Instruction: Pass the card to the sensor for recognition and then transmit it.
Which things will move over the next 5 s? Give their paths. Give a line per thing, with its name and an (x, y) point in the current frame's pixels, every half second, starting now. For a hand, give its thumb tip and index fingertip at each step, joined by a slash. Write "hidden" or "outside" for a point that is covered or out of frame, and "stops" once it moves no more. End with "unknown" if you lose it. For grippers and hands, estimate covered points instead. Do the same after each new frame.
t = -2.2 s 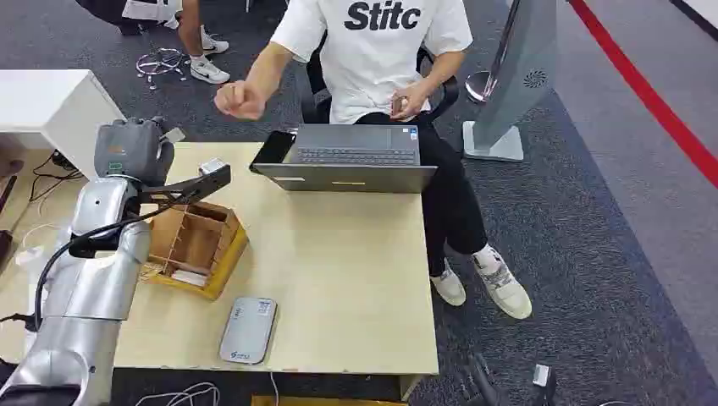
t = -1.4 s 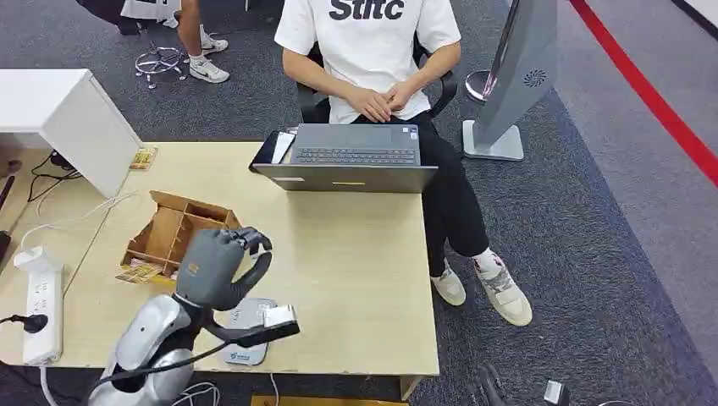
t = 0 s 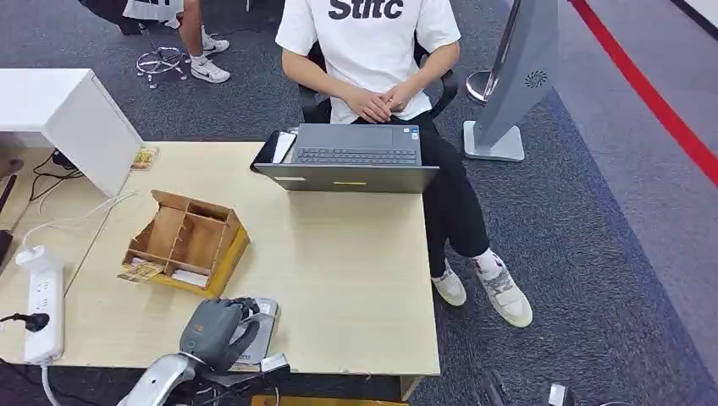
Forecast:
white ID card: (255, 317) (245, 320) (237, 274) (214, 188) (201, 145) (205, 138) (223, 138) (232, 160) stops
left robot hand: (255, 320)/(256, 311) (247, 322)/(248, 313) (236, 276)/(237, 268) (212, 191)/(212, 183) (200, 161)/(197, 137) (204, 175)/(194, 128) (212, 211)/(193, 138) (156, 294)/(150, 224) (130, 298)/(116, 232) (123, 299)/(113, 234) (135, 288)/(122, 224)
right robot hand: (480, 400)/(490, 375) (478, 399)/(488, 373) (477, 393)/(487, 368) (474, 387)/(484, 363) (472, 386)/(480, 362) (472, 387)/(480, 363) (473, 389)/(484, 365) (486, 404)/(494, 380) (485, 404)/(495, 379) (481, 403)/(491, 376) (476, 399)/(486, 372)
human hand on the left: (389, 105)/(389, 119) (389, 105)/(389, 119) (329, 97)/(323, 108) (236, 122)/(219, 119) (201, 134)/(185, 133) (204, 124)/(196, 134) (218, 130)/(209, 133) (302, 95)/(294, 104) (383, 93)/(378, 111) (384, 104)/(380, 120) (384, 104)/(381, 120)
human hand on the right: (385, 98)/(385, 109) (385, 98)/(385, 109) (381, 102)/(379, 113) (376, 105)/(372, 116) (374, 104)/(370, 116) (373, 104)/(370, 115) (372, 104)/(369, 112) (377, 104)/(374, 111) (380, 102)/(375, 113) (380, 103)/(380, 113) (380, 103)/(381, 113)

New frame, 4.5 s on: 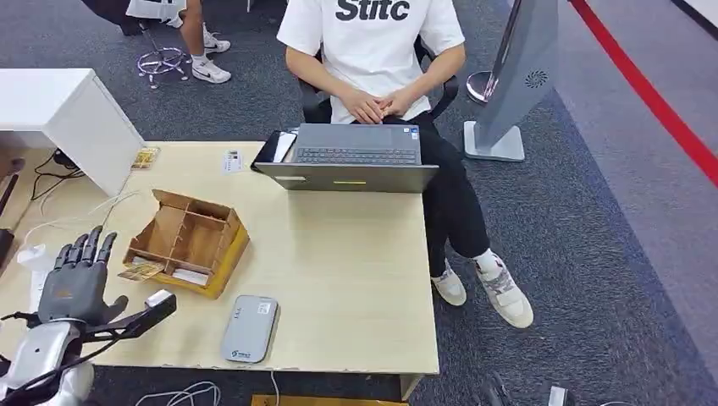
yellow card: (140, 270) (140, 270) (142, 267) (143, 263) (143, 243) (131, 160) (136, 116) (147, 119) (159, 123) (146, 132) (144, 151)
yellow wooden organizer box: (187, 242) (187, 242) (186, 239) (184, 236) (182, 233) stops
left robot hand: (123, 299)/(113, 234) (135, 288)/(122, 224) (139, 278)/(129, 231) (141, 269)/(136, 243) (140, 245)/(139, 236) (130, 164)/(129, 155) (136, 120)/(135, 111) (142, 127)/(130, 97) (149, 134)/(125, 84) (128, 203)/(50, 138) (37, 333)/(5, 305)
right robot hand: (481, 403)/(491, 376) (476, 399)/(486, 372) (473, 398)/(483, 372) (471, 398)/(482, 372) (468, 398)/(479, 373) (466, 398)/(476, 373) (462, 396)/(472, 371) (461, 396)/(471, 371) (460, 396)/(470, 371) outside outside
human hand on the left: (384, 104)/(380, 120) (384, 104)/(381, 120) (383, 104)/(381, 120) (383, 104)/(381, 120) (359, 104)/(355, 118) (242, 105)/(228, 110) (142, 121)/(137, 112) (155, 125)/(145, 117) (167, 129)/(154, 122) (151, 132)/(141, 134) (146, 147)/(135, 151)

